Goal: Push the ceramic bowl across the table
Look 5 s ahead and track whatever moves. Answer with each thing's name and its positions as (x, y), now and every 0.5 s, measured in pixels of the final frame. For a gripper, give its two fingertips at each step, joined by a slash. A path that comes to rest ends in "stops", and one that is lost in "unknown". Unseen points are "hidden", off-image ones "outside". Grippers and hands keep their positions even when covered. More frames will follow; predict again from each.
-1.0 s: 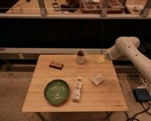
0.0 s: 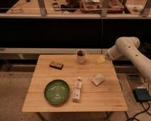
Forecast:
robot's right gripper: (108, 59)/(96, 64) (108, 59)/(96, 64) (108, 59)/(96, 64) (104, 62)/(93, 68) (84, 70)/(74, 76) (77, 71)/(67, 78) (73, 75)/(63, 84) (59, 86)/(53, 92) (54, 87)/(54, 87) (58, 85)/(58, 86) (62, 85)/(61, 86)

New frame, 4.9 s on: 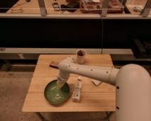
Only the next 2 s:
green ceramic bowl: (57, 92) (60, 89) (67, 86) (73, 83) (81, 82)
white plastic bottle: (77, 90) (77, 90) (85, 90) (89, 90) (98, 92)
white rectangular sponge: (98, 80) (98, 80) (98, 80) (98, 80) (102, 79)
robot's right gripper: (61, 86)/(60, 86) (67, 84)/(66, 85) (74, 83)/(73, 83) (81, 83)/(80, 83) (88, 83)/(88, 84)

